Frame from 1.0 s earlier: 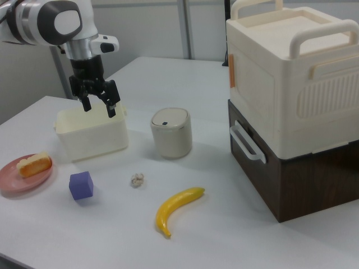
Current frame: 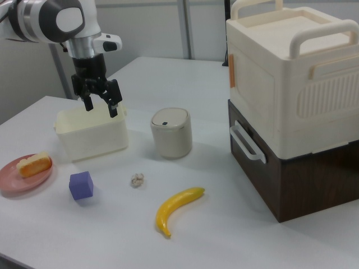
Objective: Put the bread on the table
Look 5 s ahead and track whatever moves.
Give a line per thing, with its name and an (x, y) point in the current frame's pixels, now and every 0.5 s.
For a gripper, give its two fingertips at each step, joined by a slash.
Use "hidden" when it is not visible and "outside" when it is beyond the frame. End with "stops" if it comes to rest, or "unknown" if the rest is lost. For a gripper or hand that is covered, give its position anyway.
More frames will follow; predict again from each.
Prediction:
golden bread roll: (34, 165) (34, 165) (34, 165) (34, 164) (33, 163) (34, 161) (51, 167) (83, 183) (101, 192) stops
gripper: (114, 116)/(91, 110) (102, 121)/(80, 115) (60, 130)/(43, 123) (25, 144)/(14, 134) (32, 165)/(23, 155) (32, 166)/(28, 163) (50, 157)/(49, 156) (99, 162)/(97, 162) (125, 165)/(107, 157) (137, 142)/(113, 134) (143, 126)/(119, 120)

